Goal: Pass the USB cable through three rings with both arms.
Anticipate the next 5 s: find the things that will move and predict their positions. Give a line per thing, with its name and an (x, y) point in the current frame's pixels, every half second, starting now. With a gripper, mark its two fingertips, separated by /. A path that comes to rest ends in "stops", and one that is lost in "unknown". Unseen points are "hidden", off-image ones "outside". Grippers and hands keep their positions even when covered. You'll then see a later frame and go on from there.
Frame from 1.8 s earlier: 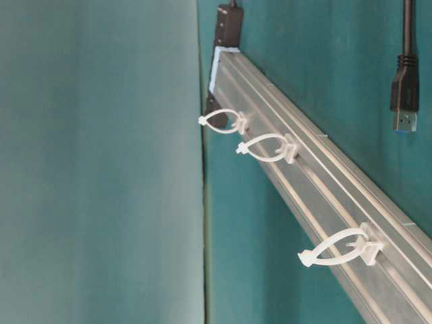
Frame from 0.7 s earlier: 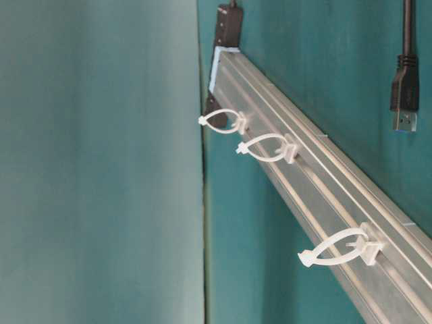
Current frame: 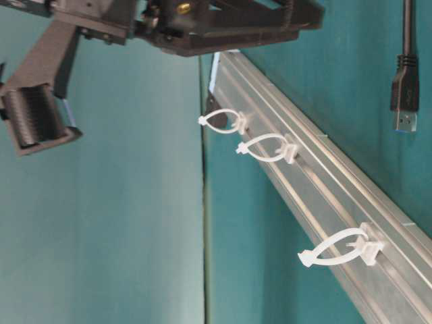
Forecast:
black USB cable: (406, 78) (406, 78) (406, 78) (406, 78) (406, 78) (384, 75) (268, 59) (117, 47) (62, 53) (88, 53) (117, 57)
right gripper: (323, 17)/(298, 34) (376, 27)/(330, 49) (406, 20)/(363, 42) (430, 17)/(392, 37) (425, 26)/(405, 38) (400, 25)/(390, 33) (281, 7)/(273, 14) (128, 3)/(124, 8) (72, 20)/(70, 28) (94, 28)/(91, 37) (120, 41)/(118, 50)

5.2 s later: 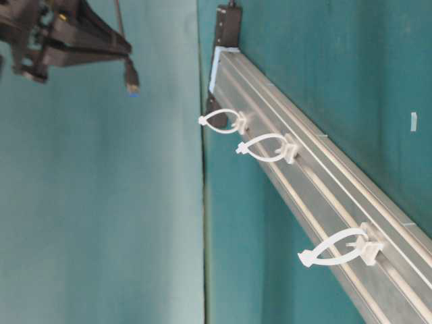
black USB cable: (128, 59) (160, 64) (177, 72) (187, 75) (193, 73) (200, 78) (207, 89) (211, 98) (212, 105) (214, 113) (215, 113)
right gripper: (131, 48)/(128, 56) (164, 57)/(161, 64) (182, 68)/(180, 75) (192, 72)/(190, 79) (198, 69)/(196, 77) (206, 73)/(203, 80) (215, 85)/(212, 92) (219, 93)/(216, 100) (221, 99)/(218, 107) (222, 108)/(218, 116) (223, 109)/(219, 116)
left gripper: outside outside outside outside outside outside outside outside (9, 276)/(20, 281) (78, 234)/(93, 245) (145, 179)/(152, 200)

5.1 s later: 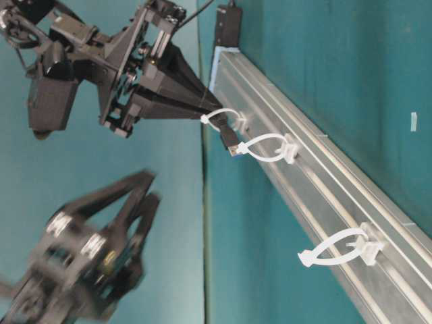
right gripper: (223, 109)/(219, 116) (224, 108)/(220, 116) (224, 107)/(220, 115) (224, 107)/(220, 115) (224, 107)/(220, 114) (224, 107)/(220, 114) (224, 107)/(220, 114) (226, 108)/(215, 116) (234, 95)/(202, 126) (232, 87)/(198, 117) (230, 78)/(194, 108)
left gripper: (151, 173)/(157, 195) (214, 130)/(215, 160) (234, 122)/(232, 151) (233, 122)/(232, 143) (242, 124)/(238, 140) (243, 126)/(240, 138) (244, 128)/(242, 136) (244, 129)/(242, 137) (244, 128)/(242, 136) (245, 132)/(244, 141) (246, 136)/(247, 146)

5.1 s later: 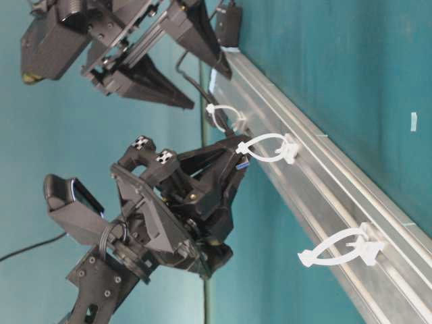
black USB cable: (213, 108) (213, 108) (213, 108) (216, 110) (218, 111) (220, 113) (224, 111) (231, 105) (236, 102) (238, 107) (239, 115)
right gripper: (230, 77)/(193, 106) (225, 104)/(185, 132) (239, 116)/(205, 140) (236, 126)/(228, 133) (238, 128)/(233, 134) (240, 128)/(235, 134) (244, 123)/(239, 130) (250, 114)/(245, 121) (257, 108)/(252, 116) (259, 113)/(254, 121) (260, 123)/(255, 131)
left gripper: (246, 137)/(247, 147) (242, 136)/(243, 146) (242, 136)/(243, 146) (242, 136)/(244, 146) (239, 136)/(244, 152) (224, 142)/(239, 171) (176, 186)/(206, 221) (124, 243)/(162, 267) (114, 253)/(155, 275) stops

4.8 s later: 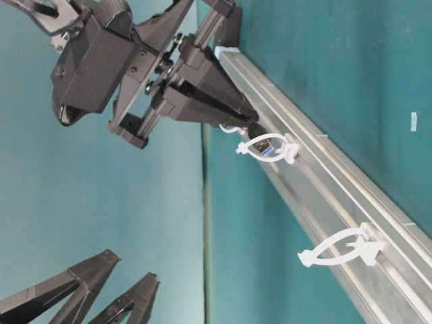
black USB cable: (238, 111) (242, 120) (244, 125) (244, 128) (244, 128) (244, 128) (244, 128) (244, 128) (248, 134) (252, 147) (258, 162)
right gripper: (258, 118)/(252, 126) (263, 128)/(257, 136) (266, 134)/(260, 142) (267, 136)/(261, 144) (267, 136)/(261, 144) (267, 136)/(261, 144) (268, 136)/(261, 144) (268, 136)/(261, 144) (266, 138)/(255, 150) (274, 114)/(229, 159) (272, 133)/(223, 174)
left gripper: (115, 254)/(156, 276) (115, 254)/(156, 276) (145, 241)/(185, 265) (209, 189)/(242, 218) (247, 139)/(275, 175) (262, 140)/(283, 175) (267, 151)/(279, 169) (269, 156)/(277, 167) (274, 162)/(282, 173) (282, 183)/(290, 194) (285, 227)/(293, 237)

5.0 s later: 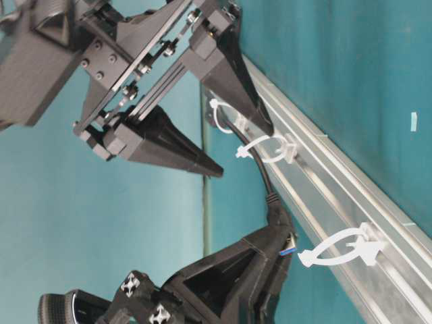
black USB cable: (258, 162) (257, 163) (257, 163) (257, 164) (260, 166) (262, 168) (270, 172) (278, 176) (287, 180) (297, 201) (307, 217)
right gripper: (272, 133)/(223, 173) (274, 154)/(234, 176) (294, 161)/(257, 187) (284, 170)/(261, 186) (283, 172)/(266, 184) (282, 174)/(272, 182) (291, 179)/(283, 187) (302, 184)/(294, 193) (313, 190)/(305, 199) (327, 222)/(317, 230) (337, 233)/(327, 244)
left gripper: (285, 227)/(293, 237) (273, 224)/(281, 234) (272, 224)/(281, 234) (273, 224)/(283, 236) (278, 223)/(294, 247) (282, 222)/(305, 259) outside outside outside outside outside

